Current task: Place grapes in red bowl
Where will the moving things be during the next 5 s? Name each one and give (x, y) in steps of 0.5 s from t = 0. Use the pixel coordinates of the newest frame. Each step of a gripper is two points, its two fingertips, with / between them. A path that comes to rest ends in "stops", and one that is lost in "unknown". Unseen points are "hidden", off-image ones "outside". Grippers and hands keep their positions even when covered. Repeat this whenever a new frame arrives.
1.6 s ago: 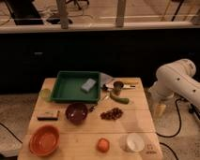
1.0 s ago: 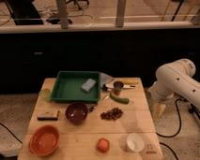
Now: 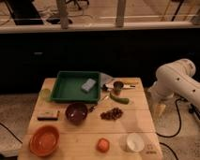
robot's right gripper: (156, 116)/(150, 93) (148, 116)/(141, 94) (144, 116)/(135, 94) (142, 116)/(131, 95) (138, 115)/(125, 95) (134, 115)/(121, 95) (132, 114)/(119, 95) (130, 113)/(117, 95) (128, 114)/(115, 96) (126, 116)/(114, 98) (124, 118)/(112, 100)

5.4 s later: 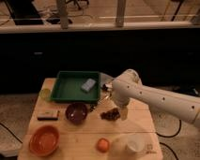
robot's right gripper: (123, 119)/(112, 102) (123, 122)/(112, 104) (124, 124)/(113, 106) (124, 124)/(113, 107) (125, 124)/(113, 107) stops

